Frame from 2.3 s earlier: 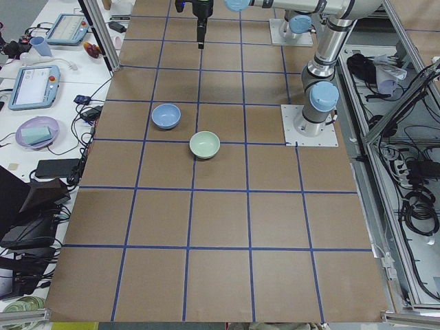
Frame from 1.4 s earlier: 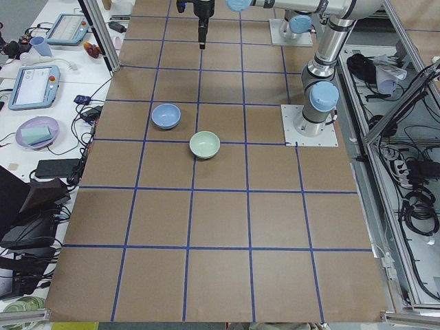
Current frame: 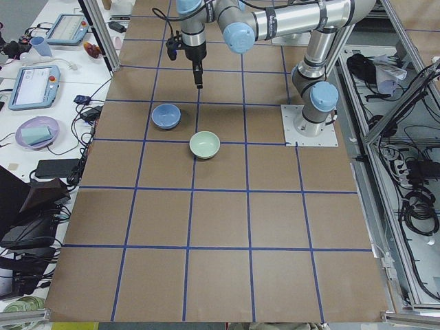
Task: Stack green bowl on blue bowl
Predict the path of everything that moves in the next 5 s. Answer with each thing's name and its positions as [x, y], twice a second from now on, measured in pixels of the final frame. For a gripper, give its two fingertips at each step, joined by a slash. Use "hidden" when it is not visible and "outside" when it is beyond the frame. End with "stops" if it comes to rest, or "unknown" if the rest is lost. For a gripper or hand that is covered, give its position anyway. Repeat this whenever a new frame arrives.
green bowl: [205, 144] [205, 144] [205, 144] [205, 144] [205, 144] [205, 144] [205, 144] [205, 144] [206, 144] [203, 143] [198, 136]
robot's left gripper: [200, 88]/[199, 73] [200, 119]/[199, 102] [201, 146]/[201, 129] [203, 158]/[203, 140] [204, 166]/[206, 148] [205, 165]/[206, 148] [205, 165]/[206, 148] [206, 161]/[206, 153] [206, 159]/[206, 156] [204, 159]/[204, 156] [199, 156]/[199, 155]

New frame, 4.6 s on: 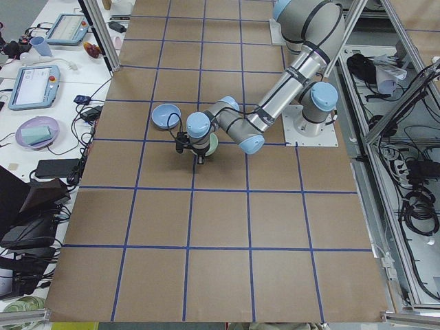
green bowl: [203, 143] [196, 135] [189, 124] [180, 111] [174, 106] [168, 103] [168, 106] [167, 109] [167, 111] stops
robot's left gripper: [203, 158]/[203, 156] [197, 154]/[197, 153] [187, 140]/[187, 139] [179, 121]/[179, 120] [170, 116]/[170, 115] [169, 118]/[169, 117] [170, 121]/[170, 120] [169, 123]/[169, 122] stops

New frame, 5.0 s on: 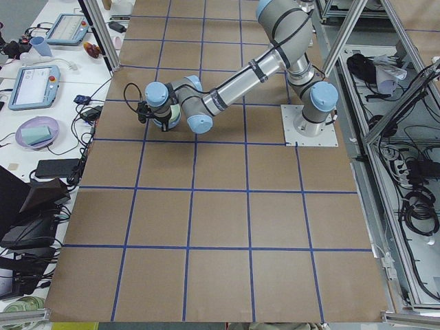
robot's left gripper: [166, 125]/[166, 124] [166, 127]/[165, 122] [165, 131]/[164, 114] [166, 113]/[165, 96] [176, 84]/[175, 68] [190, 61]/[189, 46] [202, 56]/[202, 42] [208, 55]/[208, 40] stops

